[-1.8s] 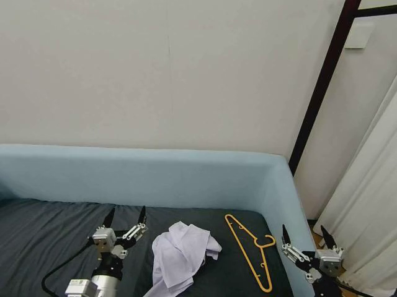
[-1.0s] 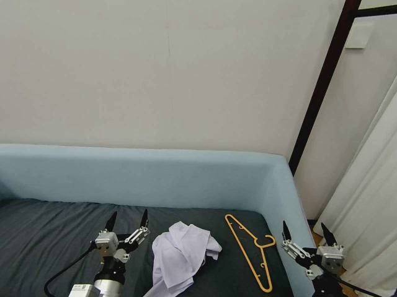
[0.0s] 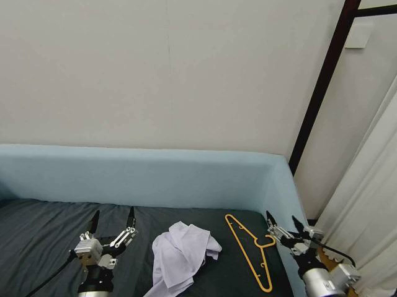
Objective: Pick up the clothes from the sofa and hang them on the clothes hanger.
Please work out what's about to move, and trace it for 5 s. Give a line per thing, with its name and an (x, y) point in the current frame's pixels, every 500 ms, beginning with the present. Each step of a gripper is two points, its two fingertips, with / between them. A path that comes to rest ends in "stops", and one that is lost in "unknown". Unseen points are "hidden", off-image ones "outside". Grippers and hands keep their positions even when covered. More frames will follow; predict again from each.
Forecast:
lavender shirt: (180, 257) (180, 257) (180, 257) (180, 257) (182, 252) (185, 246) (189, 235) (202, 193) (207, 188) (212, 194) (213, 240)
robot's left gripper: (98, 213)/(130, 209) (88, 212)/(122, 209) (85, 216)/(120, 212) (85, 218)/(120, 214) (88, 220)/(122, 215) (91, 220)/(125, 216) (87, 224)/(119, 218) (80, 225)/(113, 218) (78, 222)/(110, 215) (63, 222)/(95, 214) (53, 226)/(86, 216)
robot's right gripper: (287, 218)/(266, 212) (229, 224)/(215, 215) (214, 228)/(198, 228) (209, 233)/(196, 237) (203, 231)/(199, 233) (203, 222)/(203, 222) (206, 160)/(206, 160) (222, 66)/(222, 66) outside (194, 188)/(194, 188) (201, 272)/(200, 273)

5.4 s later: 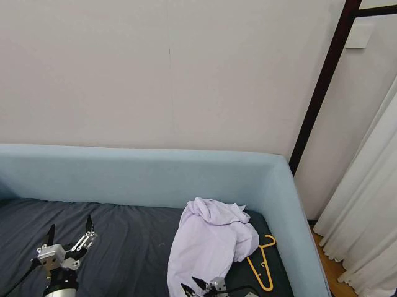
lavender shirt: (209, 244) (207, 246) (207, 246) (207, 246) (206, 245) (228, 214) (254, 182) (254, 194) (219, 248) (215, 252) (214, 253)
robot's left gripper: (55, 227)/(87, 217) (56, 229)/(89, 219) (57, 229)/(90, 220) (59, 230)/(92, 221) (63, 230)/(95, 222) (65, 228)/(97, 220) (67, 227)/(100, 218) (48, 231)/(82, 220) (34, 236)/(69, 224) (39, 235)/(74, 223) (41, 233)/(76, 222)
robot's right gripper: (194, 279)/(184, 285) (232, 243)/(213, 240) (242, 244)/(224, 243) (234, 247)/(227, 247) (231, 232)/(230, 232) (246, 161)/(246, 161) (275, 86)/(275, 86) (226, 134)/(226, 134) (167, 240)/(167, 240) (165, 253)/(154, 256) (185, 238)/(164, 248)

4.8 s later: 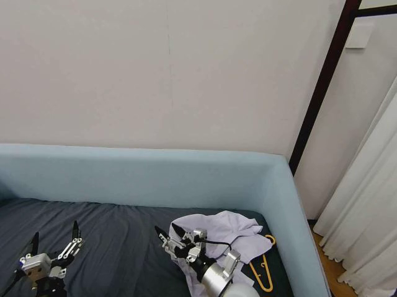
lavender shirt: (217, 251) (210, 255) (207, 257) stops
robot's left gripper: (38, 234)/(73, 223) (44, 231)/(78, 221) (46, 232)/(79, 222) (48, 232)/(81, 221) (47, 233)/(80, 222) (47, 233)/(81, 223) (48, 234)/(82, 223) (47, 234)/(81, 223) (49, 235)/(83, 224) stops
robot's right gripper: (173, 225)/(158, 227) (182, 256)/(160, 262) (218, 231)/(201, 223) (237, 240)/(222, 230) (233, 241)/(220, 232) (233, 238)/(222, 232) (238, 243)/(223, 233) (230, 237)/(222, 232) (228, 237)/(228, 237) (233, 239)/(224, 234) (229, 237)/(225, 235)

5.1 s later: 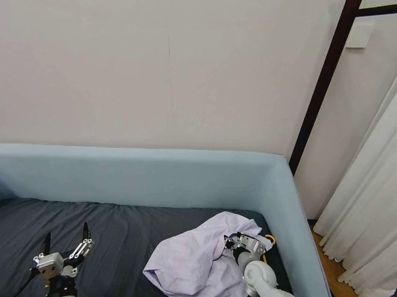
lavender shirt: (207, 257) (217, 230) (228, 203) (220, 221) (212, 238) (212, 243) (212, 248) (212, 252) stops
robot's left gripper: (50, 235)/(84, 224) (49, 233)/(82, 223) (55, 229)/(87, 219) (54, 230)/(87, 220) (58, 231)/(90, 222) (55, 237)/(87, 226) (60, 235)/(92, 225) (58, 234)/(91, 224) stops
robot's right gripper: (227, 237)/(226, 236) (220, 193)/(220, 193) (246, 93)/(246, 93) (267, 58)/(267, 58) (203, 195)/(203, 195) (188, 243)/(186, 243) (199, 249)/(185, 253) (226, 238)/(208, 244) (229, 245)/(212, 249) (222, 251)/(206, 255) (216, 251)/(204, 253)

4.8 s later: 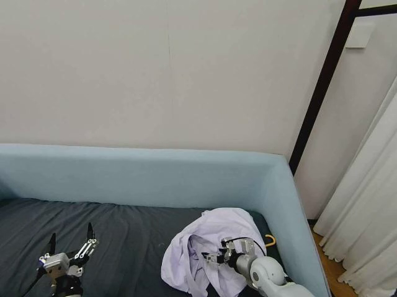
lavender shirt: (212, 252) (212, 252) (210, 250) (208, 229) (203, 201) (199, 190) (197, 189) (200, 189) (189, 181) (182, 200) (181, 211)
robot's left gripper: (55, 235)/(88, 225) (56, 236)/(89, 226) (56, 236)/(88, 226) (82, 226)/(112, 224) (123, 212)/(151, 220) (145, 222)/(171, 235) (162, 226)/(178, 234) (162, 224)/(164, 225) (127, 170)/(127, 170) (110, 176)/(110, 176) (124, 212)/(132, 214)
robot's right gripper: (219, 250)/(204, 253) (214, 252)/(206, 253) (208, 240)/(208, 240) (204, 179)/(204, 179) (200, 120)/(200, 120) (200, 92)/(200, 92) (192, 91)/(192, 91) (202, 91)/(202, 91) (232, 62)/(231, 62) (222, 81)/(222, 81) (172, 116)/(172, 116)

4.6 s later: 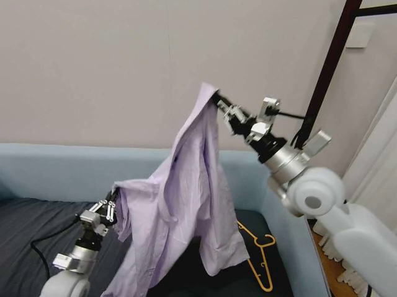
lavender shirt: (181, 205) (181, 213) (181, 221) (181, 222) (179, 222) (180, 222) (180, 223) (179, 222) (176, 218) stops
robot's left gripper: (117, 187)/(117, 187) (121, 223)/(132, 227) (123, 208)/(152, 223) (155, 205)/(180, 219) (170, 210)/(195, 217) (158, 208)/(186, 215) (176, 216)/(203, 227) (164, 215)/(188, 224) (150, 202)/(174, 210) (141, 200)/(166, 207) (128, 200)/(153, 205)
robot's right gripper: (212, 95)/(212, 95) (176, 113)/(176, 113) (195, 116)/(195, 116) (185, 118)/(184, 118) stops

